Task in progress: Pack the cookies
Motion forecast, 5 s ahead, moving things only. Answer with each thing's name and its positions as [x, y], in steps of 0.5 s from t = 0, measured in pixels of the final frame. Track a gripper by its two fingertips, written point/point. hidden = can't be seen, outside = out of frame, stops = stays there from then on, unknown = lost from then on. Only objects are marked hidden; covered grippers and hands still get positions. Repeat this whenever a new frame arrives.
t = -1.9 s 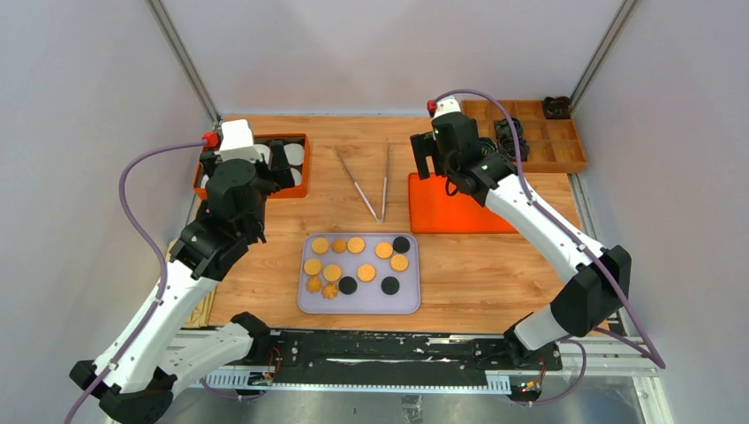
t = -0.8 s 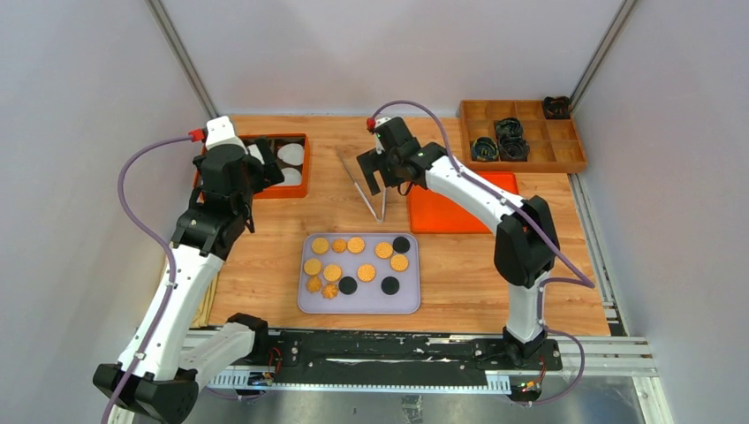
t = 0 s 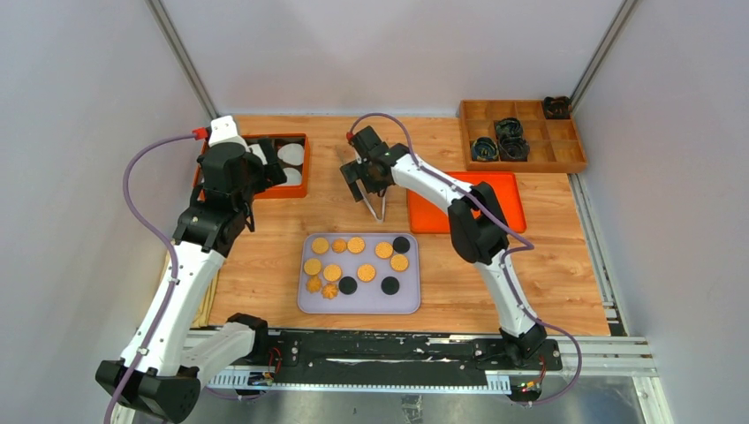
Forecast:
metal tongs: [371, 182] [370, 182] [363, 179] [365, 178] [374, 176] [390, 168] [402, 176] [407, 173] [412, 173] [415, 173] [422, 173]
orange box with white paper cups: [252, 165] [252, 165] [252, 165] [252, 165] [252, 165] [252, 165] [252, 165] [252, 165] [252, 165] [252, 165] [287, 173]
robot's left gripper: [238, 172]/[276, 161] [237, 174]/[276, 163] [239, 176]/[277, 166] [242, 176]/[281, 166] [249, 176]/[286, 165] [269, 180]/[303, 172] [280, 162]/[313, 154] [283, 164]/[316, 156] [285, 177]/[316, 170] [289, 176]/[318, 170] [317, 182]/[345, 178]
robot's right gripper: [359, 198]/[386, 185] [363, 200]/[389, 188] [353, 192]/[380, 183] [356, 188]/[378, 182] [374, 187]/[386, 182] [388, 171]/[400, 165] [405, 188]/[419, 182] [409, 190]/[423, 184] [414, 188]/[427, 183] [414, 190]/[426, 186] [416, 185]/[429, 180]

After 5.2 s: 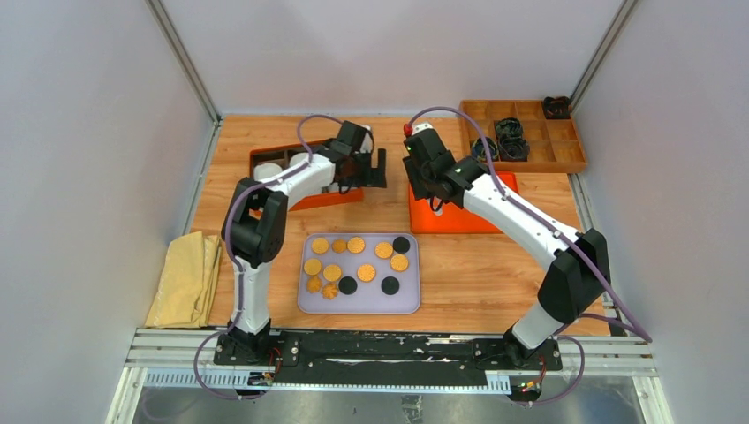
metal tongs: [425, 173] [445, 177] [453, 186] [452, 199] [425, 256] [404, 279] [394, 275] [387, 267] [382, 266] stops
orange box with white paper cups: [305, 177] [326, 186] [332, 191] stops
round golden cookie: [366, 272] [366, 272] [366, 272] [366, 272] [366, 272] [362, 268] [357, 265] [353, 262] stops
robot's left gripper: [358, 186]/[386, 185] [379, 197]/[405, 197] [380, 206]/[407, 209] [344, 142]/[379, 143] [299, 189]/[336, 188] [298, 195]/[335, 193] [293, 195]/[331, 193] [293, 196]/[330, 195] stops
robot's right gripper: [420, 187]/[433, 183] [443, 184]/[458, 180] [452, 189]/[467, 185] [447, 207]/[461, 203] [420, 267]/[432, 259] [403, 292]/[416, 282] [390, 283]/[402, 273] [385, 279]/[398, 268] [378, 276]/[390, 267] [384, 279]/[401, 268] [385, 279]/[398, 270]

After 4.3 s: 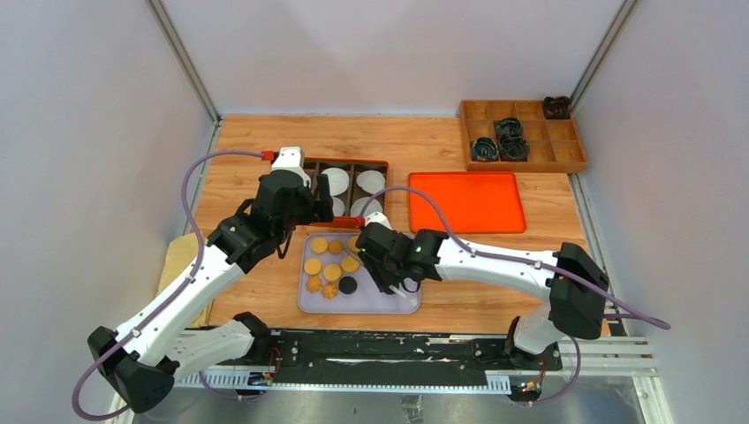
metal tongs: [382, 267] [380, 263] [379, 260] [379, 259] [379, 259] [379, 266] [379, 253] [382, 227] [385, 200] [388, 196] [390, 225]
round golden cookie: [356, 245] [357, 245] [358, 245] [358, 245] [358, 245] [357, 245] [352, 232] hidden hidden hidden [373, 184]
robot's left gripper: [294, 200]/[331, 200] [296, 201]/[333, 200] [287, 200]/[325, 198] [285, 201]/[323, 199] [285, 201]/[323, 199] [285, 201]/[324, 199] [285, 201]/[323, 199] [283, 195]/[322, 194] stops
robot's right gripper: [379, 279]/[396, 268] [386, 280]/[400, 270] [377, 270]/[390, 262] [381, 273]/[392, 265] [378, 273]/[395, 262] [378, 279]/[392, 270] [376, 266]/[389, 258] [388, 211]/[401, 205] [385, 204]/[397, 198] [384, 199]/[400, 192] [386, 228]/[399, 220]

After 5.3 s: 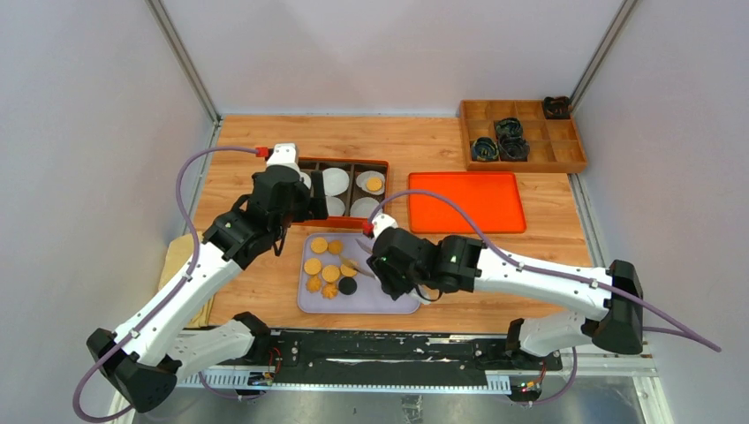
metal tongs: [389, 274] [386, 291] [381, 292] [376, 265] [371, 238] [383, 269] [385, 286] [387, 290] [386, 296] [379, 297] [371, 295]
robot's left gripper: [286, 199]/[324, 197] [288, 202]/[325, 201] [286, 202]/[324, 200] [284, 203]/[322, 201] [268, 189]/[308, 185] [266, 193]/[306, 189] [267, 196]/[307, 192] [270, 196]/[309, 193] [272, 200]/[311, 197] stops
robot's right gripper: [385, 284]/[399, 271] [395, 307]/[409, 294] [382, 304]/[396, 292] [376, 295]/[387, 284] [368, 248]/[380, 239] [383, 279]/[393, 271] [386, 296]/[396, 288] [387, 299]/[397, 290] [390, 308]/[401, 298] [378, 305]/[390, 295] [372, 303]/[384, 292]

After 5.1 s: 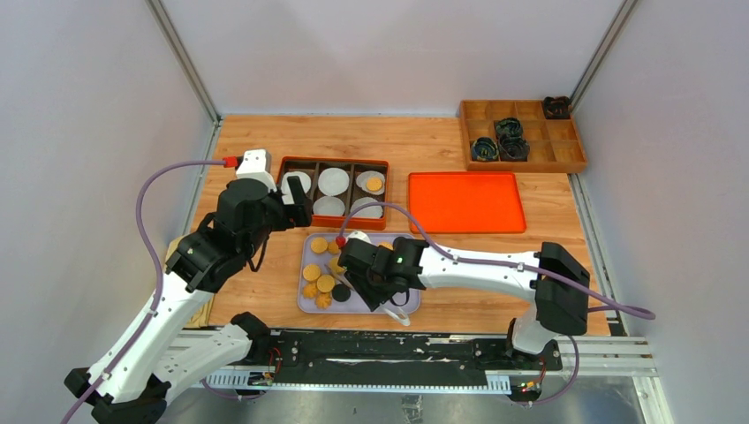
metal tongs: [369, 294] [368, 292] [373, 279] [362, 205] [354, 192] [353, 191] [365, 201] [389, 220] [401, 242] [409, 266] [410, 280]
round golden cookie: [337, 265] [338, 264] [344, 260] [337, 181] stops
round black cookie: [401, 245] [401, 245] hidden [401, 245] [401, 245] [401, 245] [401, 245] [401, 245] [399, 245] [396, 246] [388, 251]
round golden cookie: [384, 249] [384, 249] hidden [384, 249] [384, 249] [384, 249] [384, 249] [384, 249] [382, 250] [380, 251] [370, 257]
robot's left gripper: [271, 203]/[310, 199] [271, 203]/[310, 200] [268, 201]/[308, 197] [261, 185]/[301, 181] [255, 184]/[296, 180] [255, 184]/[297, 180] [256, 186]/[297, 183] [269, 190]/[309, 188] [283, 192]/[321, 191] stops
robot's right gripper: [369, 302]/[382, 291] [369, 301]/[380, 291] [370, 285]/[382, 275] [359, 212]/[372, 204] [351, 200]/[363, 194] [350, 195]/[362, 189] [349, 195]/[362, 188] [385, 224]/[397, 217] [412, 268]/[425, 260] [415, 282]/[428, 274] [406, 292]/[419, 283]

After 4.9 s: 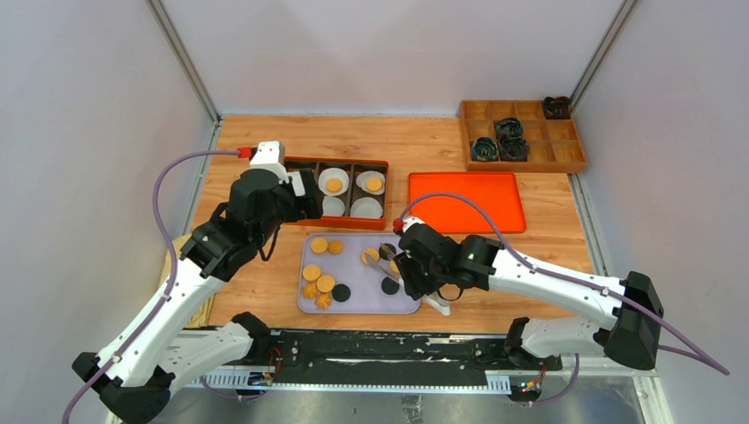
metal tongs: [408, 281] [416, 272] [420, 274] [415, 278] [410, 274] [397, 257] [351, 213] [326, 196] [320, 194] [319, 191] [332, 189]
round black cookie: [387, 251] [388, 251] [389, 251] [388, 251] [384, 250] [369, 235] [324, 194] [301, 181] stops
robot's left gripper: [284, 194]/[322, 192] [282, 195]/[320, 193] [288, 196]/[325, 194] [288, 197]/[325, 196] [288, 197]/[325, 196] [282, 196]/[320, 193] [247, 171]/[286, 159] [247, 174]/[287, 164] [243, 178]/[283, 169] stops
robot's right gripper: [408, 290]/[421, 282] [410, 279]/[424, 270] [418, 282]/[432, 273] [415, 288]/[429, 279] [410, 284]/[423, 276] [399, 266]/[411, 258] [348, 221]/[360, 213] [322, 200]/[333, 193] [316, 200]/[326, 193] [319, 199]/[330, 191] [325, 201]/[337, 193]

